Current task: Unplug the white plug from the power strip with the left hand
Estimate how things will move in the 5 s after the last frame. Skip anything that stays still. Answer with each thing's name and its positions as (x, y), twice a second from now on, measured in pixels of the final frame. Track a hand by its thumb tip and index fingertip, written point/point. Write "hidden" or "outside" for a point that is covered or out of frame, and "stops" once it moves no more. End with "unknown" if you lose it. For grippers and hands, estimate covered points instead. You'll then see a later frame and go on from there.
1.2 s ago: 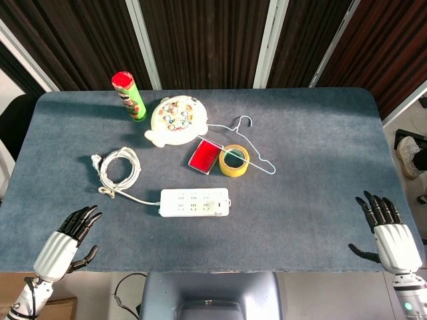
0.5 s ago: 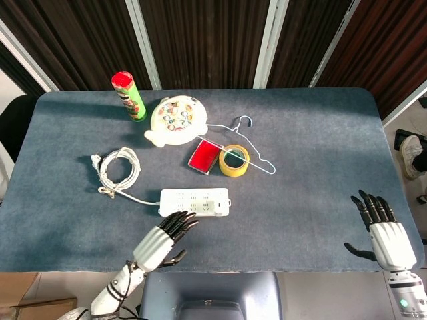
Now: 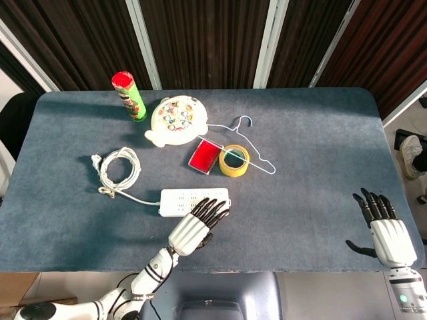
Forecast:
left robot hand: (211, 235) (220, 223) (221, 218) (222, 217) (223, 218) (227, 219) (226, 219) (227, 219) (225, 219) (223, 218) (228, 213)
right robot hand: (346, 241)/(354, 194) (352, 239)/(361, 191) (351, 240)/(361, 193) (344, 240)/(349, 193) (307, 237)/(298, 200) (271, 236)/(252, 216) (258, 233)/(240, 215) (250, 234)/(231, 216) (246, 235)/(227, 217) (244, 235)/(225, 216) (247, 235)/(229, 219)

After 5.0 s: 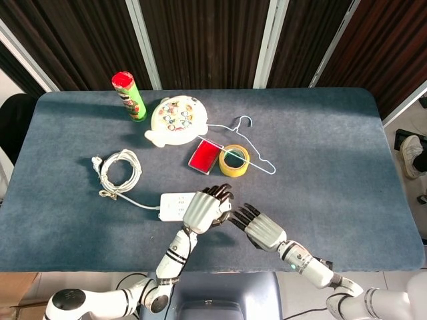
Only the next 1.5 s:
white plug: (223, 207) (169, 175) (130, 185) (126, 195)
left robot hand: (228, 213) (175, 183) (136, 192) (122, 202)
right robot hand: (247, 235)/(229, 219) (276, 223)/(256, 201) (301, 223)/(283, 199) (317, 228)/(304, 198)

